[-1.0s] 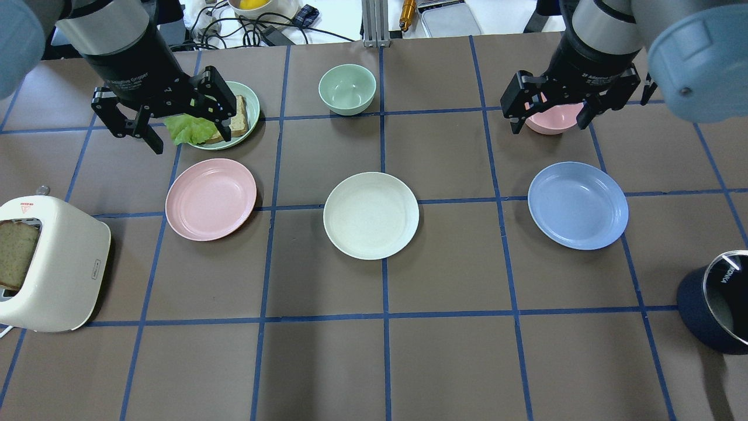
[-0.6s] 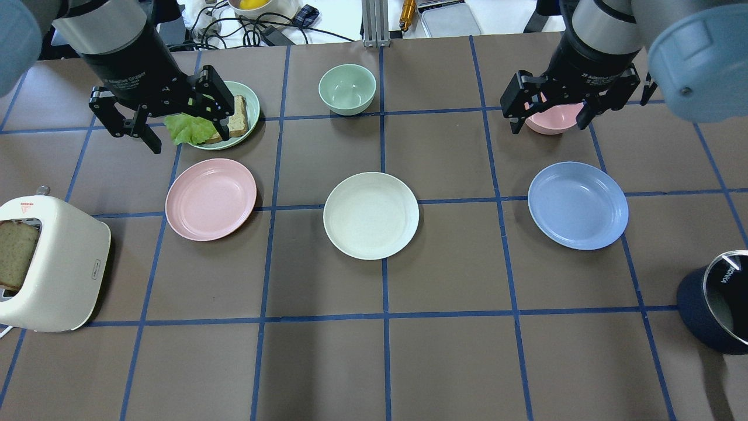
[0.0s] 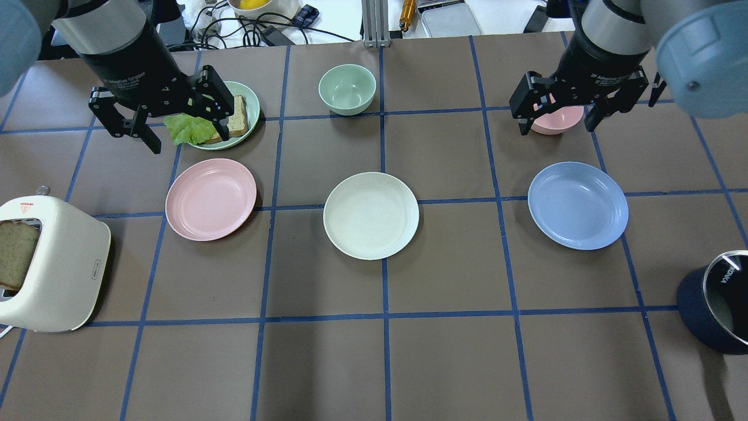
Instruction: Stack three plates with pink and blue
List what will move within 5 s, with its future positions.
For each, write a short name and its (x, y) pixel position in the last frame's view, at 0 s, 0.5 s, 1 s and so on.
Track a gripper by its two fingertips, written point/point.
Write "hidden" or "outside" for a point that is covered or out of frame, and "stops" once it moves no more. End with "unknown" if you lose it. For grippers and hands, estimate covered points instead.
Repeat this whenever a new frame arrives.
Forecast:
pink plate: (210, 199) (210, 199) (210, 199) (210, 199) (211, 200) (214, 206) (229, 201) (273, 191) (338, 198) (370, 212) (372, 215)
blue plate: (577, 206) (577, 206) (577, 206) (577, 206) (578, 205) (579, 201) (582, 194) (585, 185) (586, 182) (585, 180) (569, 179)
robot's left gripper: (164, 150)/(225, 138) (168, 153)/(229, 141) (203, 168)/(253, 159) (228, 191)/(270, 186) (239, 204)/(276, 200) (258, 206)/(265, 205) (266, 195)/(268, 195) (312, 175)/(314, 175) (387, 176)/(389, 175) (414, 195)/(416, 194) (393, 185)/(417, 178)
robot's right gripper: (526, 131)/(585, 128) (590, 152)/(644, 152) (614, 189)/(658, 192) (616, 203)/(651, 204) (619, 207)/(631, 208) (623, 202)/(625, 202) (629, 188)/(631, 188) (632, 180)/(634, 180) (634, 176)/(635, 176) (634, 175)/(636, 175) (626, 172)/(627, 172)

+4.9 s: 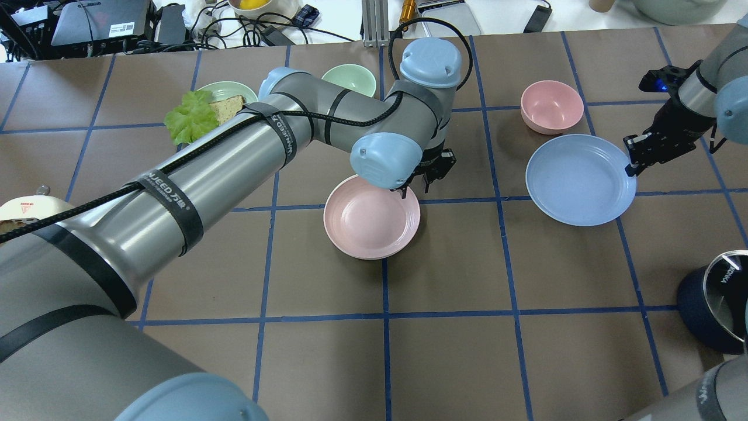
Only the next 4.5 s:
blue plate: (581, 179) (539, 178) (456, 185) (395, 210) (376, 216) stops
robot's left gripper: (404, 193)/(421, 189) (331, 155)/(377, 146) (233, 138)/(288, 130) (204, 137)/(264, 129) (192, 137)/(254, 129) stops
robot's right gripper: (629, 173)/(631, 173) (601, 170)/(602, 170) (508, 180)/(510, 181) (437, 212)/(439, 212) (422, 218)/(423, 218) (414, 204)/(426, 206) (428, 165)/(456, 170) (496, 116)/(530, 116) (534, 110)/(577, 106) (530, 88)/(594, 81)

